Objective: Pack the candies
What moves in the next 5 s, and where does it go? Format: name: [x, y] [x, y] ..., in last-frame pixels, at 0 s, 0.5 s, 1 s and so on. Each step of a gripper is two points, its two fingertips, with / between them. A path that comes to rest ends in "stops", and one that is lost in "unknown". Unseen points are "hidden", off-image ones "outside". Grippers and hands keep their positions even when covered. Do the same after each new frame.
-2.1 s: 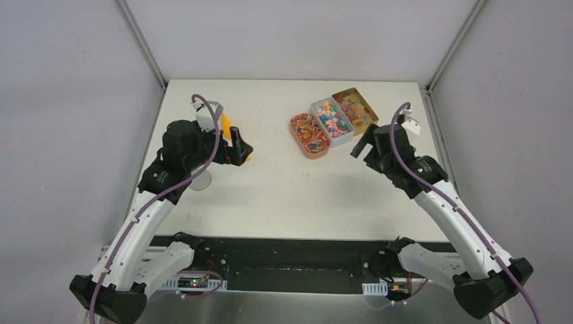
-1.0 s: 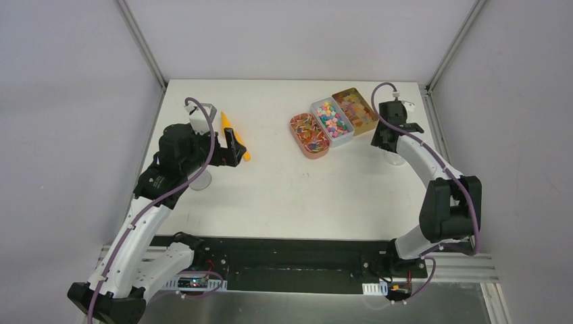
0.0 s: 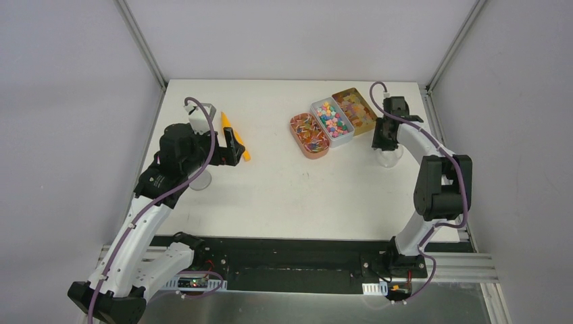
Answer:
clear plastic jar: [389, 154] [337, 162] [318, 166] [318, 166] [316, 167] [310, 168] [305, 169] stops
orange plastic scoop: [233, 134] [233, 134] [233, 134] [233, 134] [233, 134] [233, 134] [233, 134] [233, 134] [235, 135] [238, 131] [241, 118]
robot's left gripper: [218, 143]/[243, 147] [216, 142]/[241, 146] [213, 142]/[238, 144] [211, 141]/[237, 143] [211, 141]/[237, 143] [212, 145]/[237, 146] [211, 147]/[234, 144] [212, 126]/[230, 120] [221, 124]/[235, 120] [227, 128]/[229, 127] [231, 111]/[231, 111]
robot's right gripper: [375, 148]/[381, 149] [322, 163]/[325, 162] [295, 171]/[298, 170] [311, 159]/[314, 158] [344, 150]/[348, 149] [330, 158]/[333, 158] [320, 162]/[332, 161] [316, 151]/[338, 148] [319, 149]/[342, 145] [316, 151]/[338, 147] [305, 149]/[324, 142]

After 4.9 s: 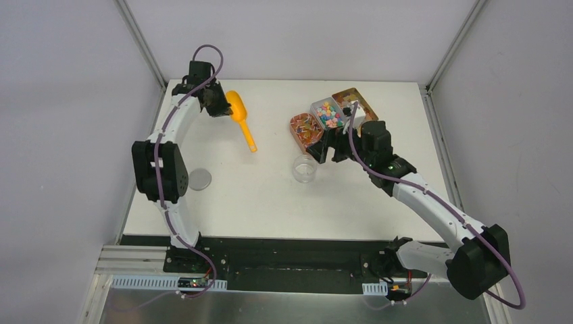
orange plastic scoop: [241, 117] [246, 124] [249, 135] [248, 148] [246, 152] [257, 149] [325, 115] [361, 107] [351, 121] [333, 131] [329, 136]
robot's left gripper: [231, 112]/[231, 112] [237, 125]/[237, 124] [244, 145]/[244, 145] [241, 151]/[241, 150] [238, 156]/[238, 156] [225, 165]/[235, 143] [218, 157]/[237, 145] [223, 158]/[245, 158] [220, 159]/[242, 159] [213, 159]/[237, 159] [212, 161]/[237, 160]
robot's right gripper: [306, 149]/[326, 143] [291, 152]/[307, 130] [266, 162]/[276, 137] [253, 166]/[257, 151] [253, 160]/[255, 154] [259, 156]/[262, 151] [327, 116]/[332, 112] [363, 101]/[368, 99] [350, 119]/[355, 116] [330, 130]/[334, 127] [328, 136]/[333, 133]

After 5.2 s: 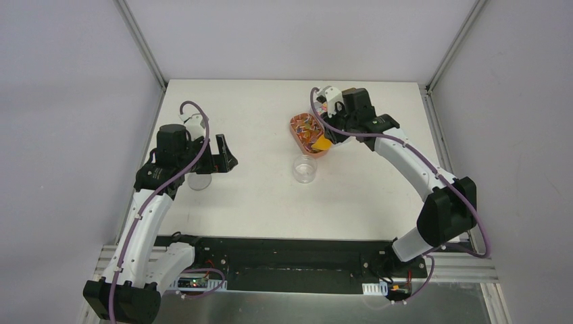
robot's left gripper: [212, 161]/[237, 160] [212, 161]/[237, 160] [212, 161]/[236, 160] [210, 160]/[235, 159] [220, 152]/[239, 147] [258, 115]/[266, 110] [277, 112]/[279, 110] [292, 113]/[294, 111] stops

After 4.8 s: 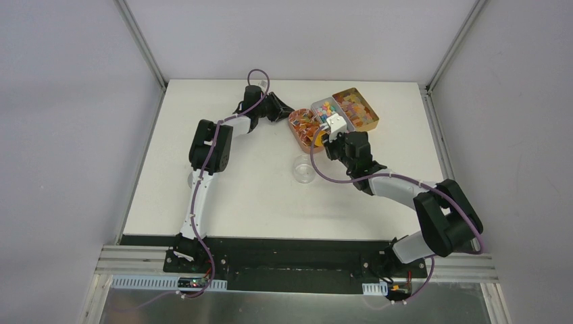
orange plastic scoop: [323, 141] [323, 141] [322, 141] [323, 140] [325, 140] [327, 140] [331, 134] [334, 129] [333, 143] [324, 165] [328, 172]
blue lollipop: hidden hidden hidden hidden hidden [314, 131] [317, 122] [325, 123] [324, 140] [316, 163] [309, 165]
robot's left gripper: [293, 113]/[295, 111] [293, 113]/[295, 111] [294, 113]/[296, 112] [293, 115]/[295, 113] [290, 113]/[294, 109] [282, 102]/[287, 99] [273, 99]/[279, 97] [256, 107]/[270, 104] [236, 145]/[258, 144] [222, 150]/[246, 151] [220, 151]/[245, 153]
robot's right gripper: [323, 140]/[328, 137] [322, 140]/[327, 138] [324, 142]/[329, 140] [325, 143]/[330, 141] [327, 144]/[332, 142] [329, 143]/[334, 141] [335, 141]/[340, 138] [345, 139]/[351, 135] [341, 152]/[346, 148] [332, 170]/[336, 165] [331, 177]/[335, 172]

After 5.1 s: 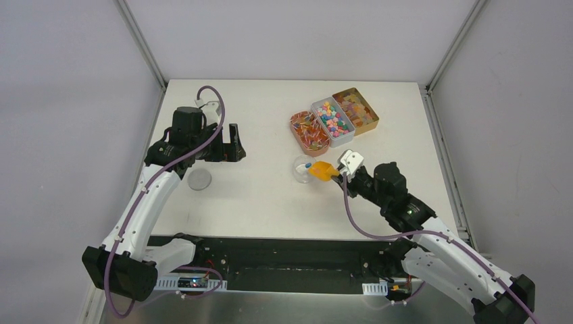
orange plastic scoop: [329, 173] [327, 170] [326, 165] [326, 150] [326, 139] stops
robot's left gripper: [220, 151]/[245, 153] [218, 151]/[243, 153] [216, 150]/[242, 152] [214, 150]/[240, 152] [234, 136]/[252, 132] [260, 112]/[269, 107] [277, 116]/[283, 111] [289, 117]/[293, 113] stops
robot's right gripper: [332, 176]/[335, 171] [330, 172]/[333, 168] [328, 165]/[332, 160] [328, 138]/[333, 134] [324, 137]/[329, 133] [322, 134]/[326, 131] [322, 134]/[327, 130] [323, 135]/[327, 131] [323, 138]/[328, 134] [324, 140]/[329, 137] [326, 142]/[331, 139]

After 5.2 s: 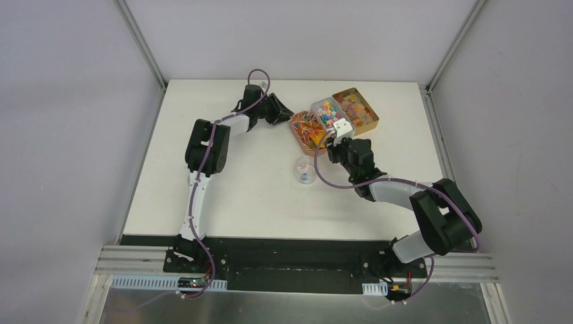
orange plastic scoop: [322, 141] [322, 141] [322, 141] [323, 140] [323, 139] [323, 139] [324, 138] [326, 138] [332, 132] [336, 134] [337, 140]
robot's left gripper: [291, 117]/[294, 114] [291, 117]/[294, 114] [291, 117]/[294, 114] [292, 118]/[295, 114] [292, 118]/[295, 114] [292, 117]/[296, 113] [293, 117]/[297, 113] [291, 117]/[295, 113] [282, 109]/[288, 104] [267, 96]/[282, 91] [244, 123]/[266, 123]
robot's right gripper: [326, 142]/[331, 139] [325, 140]/[330, 138] [325, 141]/[330, 139] [326, 142]/[331, 140] [327, 143]/[332, 140] [327, 144]/[332, 142] [327, 143]/[332, 141] [330, 143]/[335, 140] [335, 139]/[341, 136] [343, 141]/[348, 137] [343, 155]/[348, 151]

